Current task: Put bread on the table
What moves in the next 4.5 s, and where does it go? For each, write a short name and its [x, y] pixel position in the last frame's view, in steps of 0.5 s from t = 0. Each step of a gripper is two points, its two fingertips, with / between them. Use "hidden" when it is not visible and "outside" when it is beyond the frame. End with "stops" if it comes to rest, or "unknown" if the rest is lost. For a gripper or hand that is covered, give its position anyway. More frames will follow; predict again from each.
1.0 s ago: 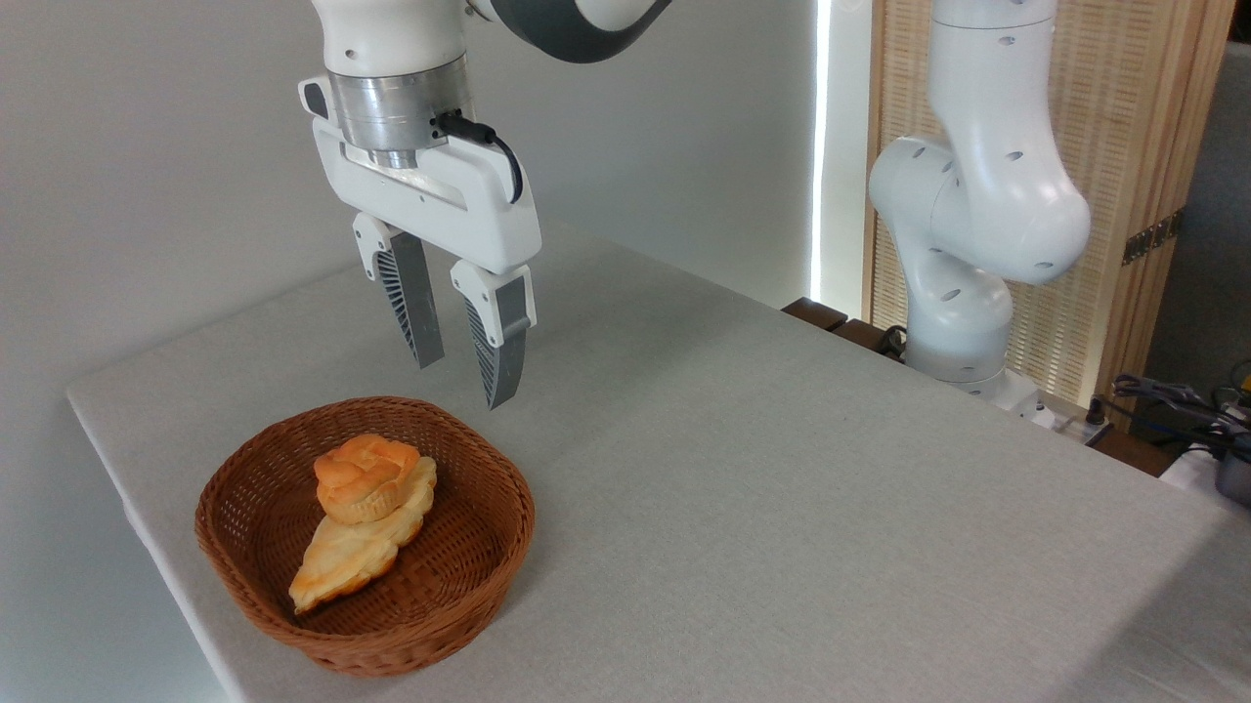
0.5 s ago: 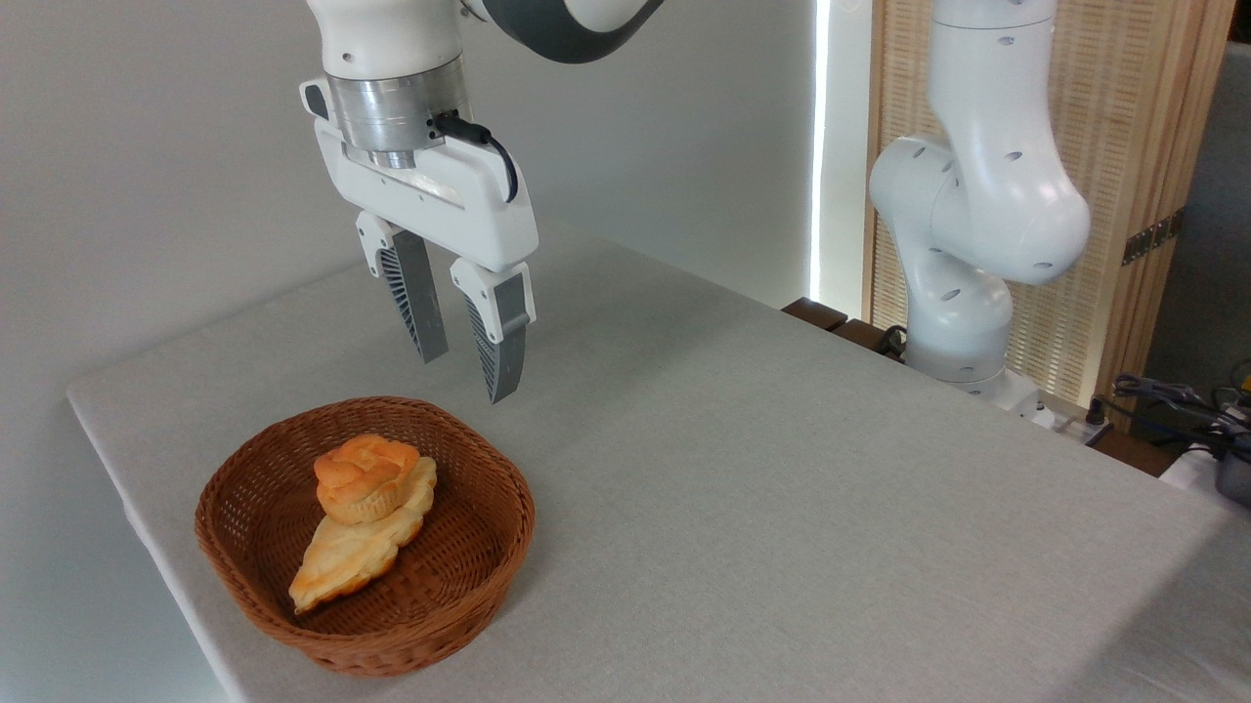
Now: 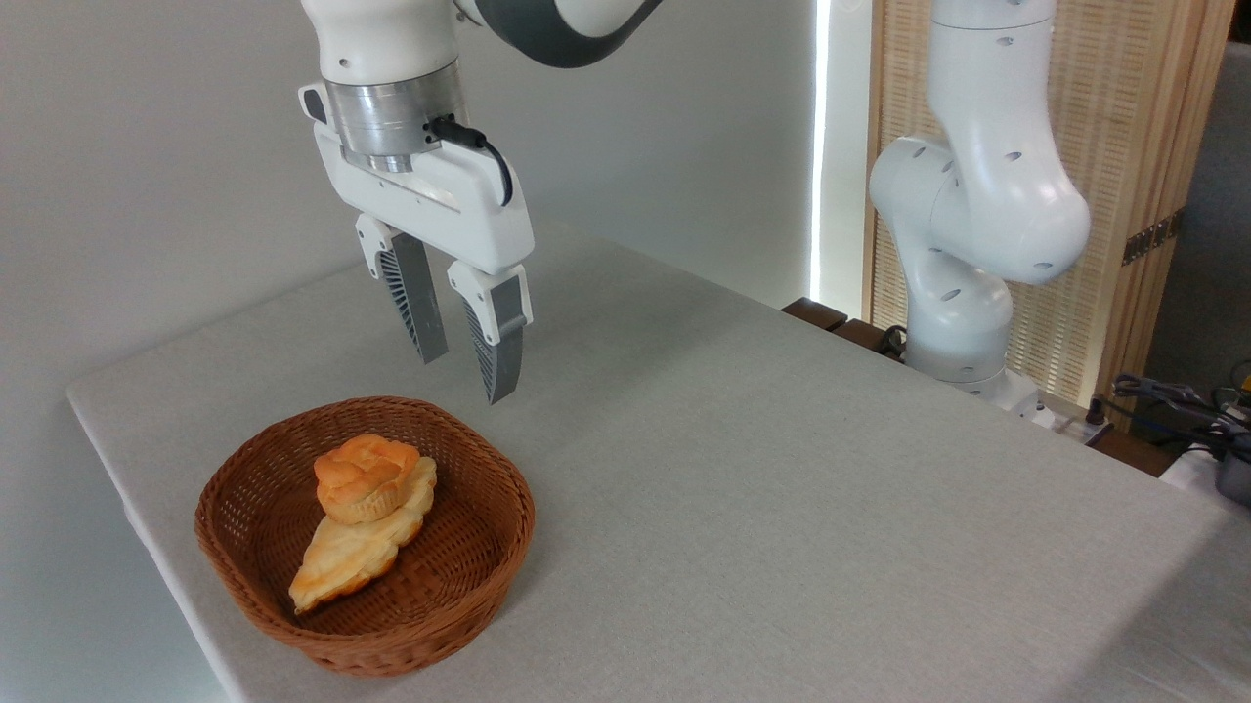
round orange bread roll: [366, 478] [366, 478] [364, 477] [362, 476] [360, 475] [352, 458] [402, 398] [467, 380] [516, 408] [565, 435]
robot gripper: [436, 357]/[502, 398] [429, 364]/[493, 405] [404, 390]/[461, 432] [374, 421]/[424, 464] [344, 453]/[387, 495] [328, 439]/[366, 482] [376, 380]/[418, 420] [416, 343]/[463, 382] [422, 336]/[473, 377] [428, 328]/[483, 373]

